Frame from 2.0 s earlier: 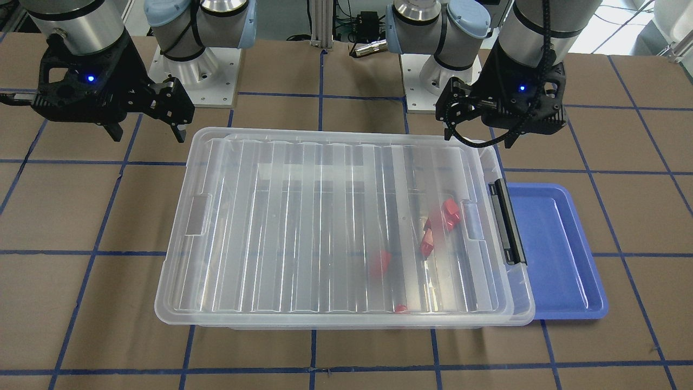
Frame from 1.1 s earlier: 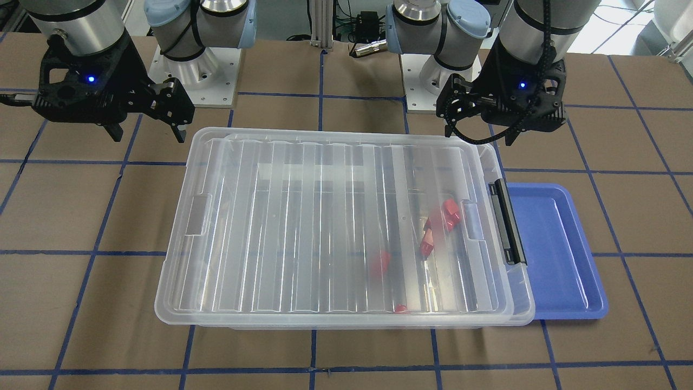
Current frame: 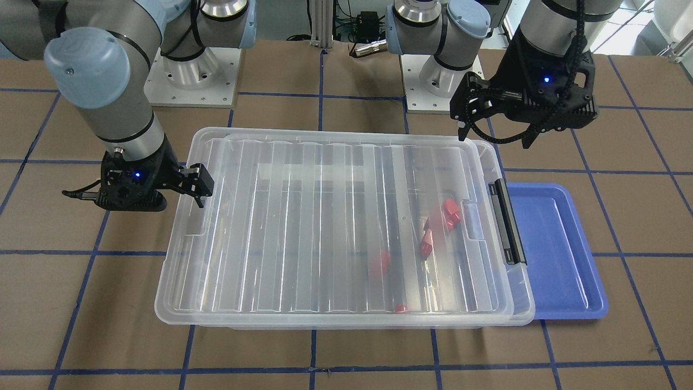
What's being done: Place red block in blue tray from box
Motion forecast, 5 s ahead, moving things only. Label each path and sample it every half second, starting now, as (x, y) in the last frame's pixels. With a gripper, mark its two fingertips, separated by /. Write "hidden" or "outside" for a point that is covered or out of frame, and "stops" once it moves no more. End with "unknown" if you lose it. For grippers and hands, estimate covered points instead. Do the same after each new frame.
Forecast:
clear plastic box lid: (335, 221) (324, 221) (313, 221) (293, 221) (268, 220) (256, 219) (244, 219) (237, 219) stops
robot's left gripper: (520, 145)/(462, 138) (519, 148)/(461, 141) (518, 148)/(460, 141) (516, 148)/(458, 142) (515, 148)/(458, 142) (508, 149)/(452, 145) (495, 162)/(441, 159) (475, 203)/(428, 194) (460, 219)/(418, 208) (455, 220)/(415, 212) (454, 226)/(416, 220)
robot's right gripper: (200, 202)/(152, 202) (194, 212)/(146, 210) (173, 213)/(122, 208) (145, 214)/(93, 206) (117, 213)/(65, 202) (101, 210)/(49, 198) (89, 207)/(36, 196) (83, 207)/(27, 197) (134, 183)/(75, 181) (160, 163)/(102, 162) (165, 158)/(108, 157)

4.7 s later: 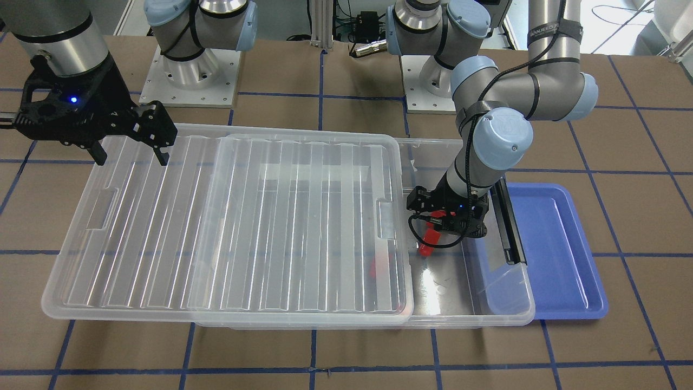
clear plastic box lid: (237, 219) (237, 219) (237, 219) (237, 219) (237, 219) (237, 219) (237, 219) (237, 219) (237, 219) (244, 219) (265, 220)
red block: (428, 244) (428, 244) (428, 244) (431, 246) (439, 245) (488, 236) (552, 224) (548, 235) (545, 245) stops
robot's left gripper: (454, 222)/(415, 216) (451, 228)/(415, 223) (449, 240)/(413, 235) (438, 242)/(420, 240) (442, 242)/(427, 240) (467, 224)/(450, 221) (551, 216)/(534, 215) (580, 230)/(565, 230) (557, 242)/(544, 242) (558, 243)/(537, 243) (585, 227)/(545, 226)
robot's right gripper: (163, 161)/(106, 161) (166, 155)/(109, 155) (165, 154)/(108, 154) (164, 155)/(107, 154) (164, 155)/(107, 154) (163, 155)/(106, 154) (116, 161)/(58, 161) (50, 168)/outside (70, 183)/(17, 186) (83, 188)/(34, 189) (113, 193)/(66, 193)

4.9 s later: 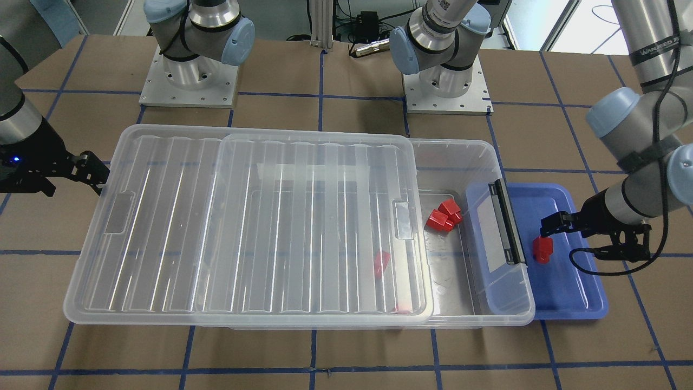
clear plastic box lid: (257, 220) (286, 221) (316, 221) (341, 222) stops
robot's left gripper: (578, 234)/(541, 234) (589, 197)/(544, 193) (549, 153)/(497, 151) (508, 130)/(455, 130) (530, 156)/(477, 157) (492, 153)/(439, 153) stops
robot's right gripper: (102, 192)/(55, 192) (141, 195)/(94, 193) (176, 195)/(129, 194) (181, 195)/(134, 194) (168, 173)/(115, 173) (186, 139)/(131, 138) stops

